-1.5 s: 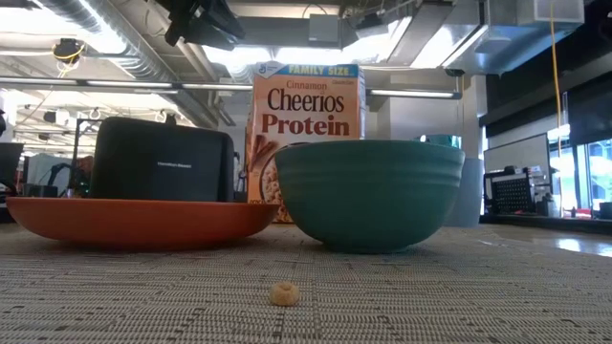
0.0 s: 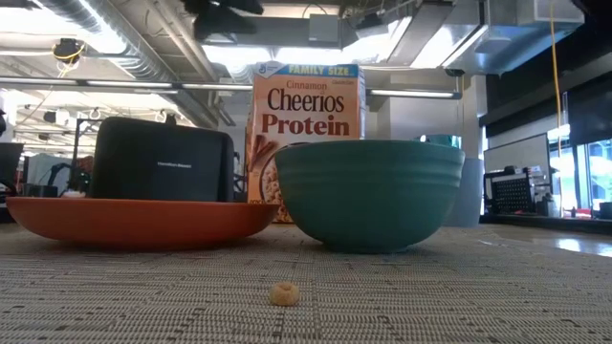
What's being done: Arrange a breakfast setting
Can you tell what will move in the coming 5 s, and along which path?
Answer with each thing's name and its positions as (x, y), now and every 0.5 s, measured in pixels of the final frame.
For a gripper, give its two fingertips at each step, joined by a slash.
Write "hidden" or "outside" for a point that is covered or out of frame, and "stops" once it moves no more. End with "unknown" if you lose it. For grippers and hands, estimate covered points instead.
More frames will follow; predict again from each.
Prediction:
red apple: hidden (437, 72) (341, 34) (321, 19) (318, 17) (298, 44) (244, 94) (226, 143) (230, 171) (232, 183) (230, 185)
robot's left gripper: (258, 30)/(263, 13) (308, 3)/outside outside (332, 20)/outside (336, 20)/outside (324, 49)/(328, 17) (265, 86)/(257, 53) (258, 140)/(245, 120) (261, 175)/(248, 165) (262, 183)/(255, 171) (260, 159)/(252, 135)
robot's right gripper: outside (451, 34)/(451, 34) (362, 3)/(362, 3) outside outside outside outside outside stops

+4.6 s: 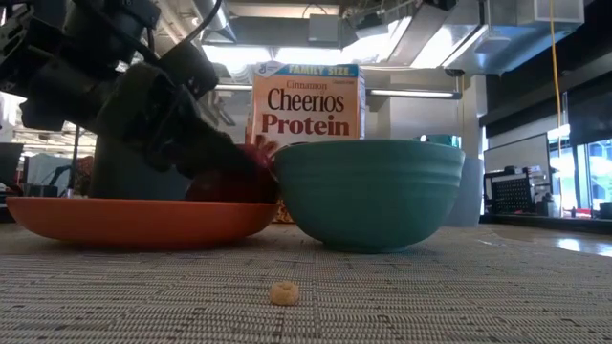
red apple: (232, 185) (229, 185) (229, 185) (229, 185) (229, 185) (229, 185) (224, 187) (225, 177) (226, 166) (227, 156) (226, 171)
robot's left gripper: (263, 181)/(255, 167) (256, 159)/(249, 133) (259, 153)/(254, 124) (250, 158)/(245, 123) (253, 143)/(251, 118) (251, 163)/(243, 135) (247, 194)/(240, 175) (251, 186)/(247, 172) (255, 154)/(264, 140) (232, 150)/(230, 123) (244, 168)/(238, 149)
robot's right gripper: outside/(371, 2) outside/(374, 6) outside/(381, 15) outside/(381, 17) outside/(382, 17) outside/(385, 20) (377, 1)/(387, 21) (378, 2)/(388, 22) (386, 12)/(396, 30) (385, 12)/(395, 30) (382, 9)/(392, 27)

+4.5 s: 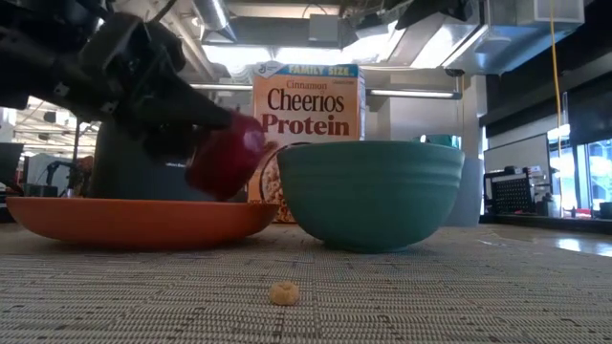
red apple: (227, 156) (226, 171) (225, 183) (220, 181) (216, 179) stops
spoon with purple handle: (435, 177) (435, 177) (435, 177) (435, 177) (435, 177) (435, 177) (435, 177) (435, 177) (428, 173) (420, 164) (419, 147)
robot's left gripper: (232, 150)/(230, 123) (244, 168)/(238, 149) (243, 172)/(236, 152) (250, 101)/(245, 57) (266, 72)/(280, 32) (278, 25)/outside (270, 30)/outside (265, 32)/(278, 3) stops
robot's right gripper: (385, 12)/(395, 30) (382, 9)/(392, 27) (381, 10)/(392, 28) (383, 18)/(394, 34) (437, 36)/(449, 46) (433, 81)/(434, 85) (431, 138)/(414, 133) (436, 152)/(420, 149) (425, 149)/(422, 149) (411, 128)/(410, 128) (430, 125)/(430, 125)

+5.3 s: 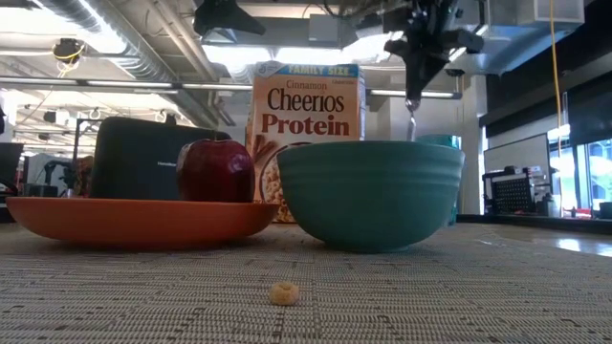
spoon with purple handle: (411, 132) (405, 118) (367, 69) (329, 19) (314, 15) (304, 23) (279, 40) (193, 95) (107, 150) (51, 189) (38, 204)
robot's left gripper: (265, 32)/(279, 1) (265, 31)/(279, 0) (288, 29)/outside (321, 30)/outside (322, 22)/(330, 1) (320, 29)/(322, 22) (305, 49)/(307, 46) (174, 120)/(177, 117) (96, 188)/(100, 185) (81, 212)/(87, 210) (76, 219)/(85, 215)
robot's right gripper: (410, 100)/(410, 100) (407, 87)/(406, 87) (398, 55)/(398, 56) (365, 6)/(365, 6) (342, 24)/(342, 24) (336, 21)/(336, 21) (335, 24)/(336, 28) (341, 20)/(347, 37) stops

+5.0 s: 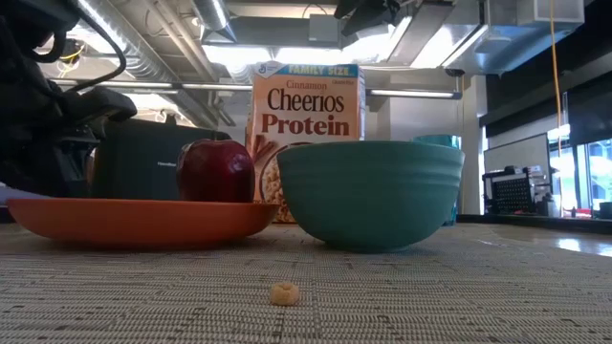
spoon with purple handle: (38, 204) (36, 215) (34, 227) stops
translucent teal cup: (437, 180) (437, 180) (437, 180) (437, 180) (437, 180) (437, 180) (445, 148) (453, 116) (434, 127) (420, 142) (409, 155)
robot's left gripper: (76, 219)/(85, 215) (42, 220)/(71, 206) (111, 142)/(127, 125) (195, 57)/(203, 39) (239, 22)/(246, 4) (233, 31)/(240, 14) (231, 39)/(238, 26) (233, 50)/(242, 39) (234, 50)/(242, 39) (236, 55)/(244, 45) (265, 86)/(275, 77)
robot's right gripper: (337, 21)/(344, 36) (343, 24)/(350, 39) (373, 20)/(380, 33) (427, 66)/(440, 75) (444, 120)/(460, 123) (439, 147)/(453, 148) (458, 150)/(459, 150) (491, 96)/(491, 96) (450, 96)/(450, 96) (429, 130)/(429, 130) (415, 126)/(421, 130)

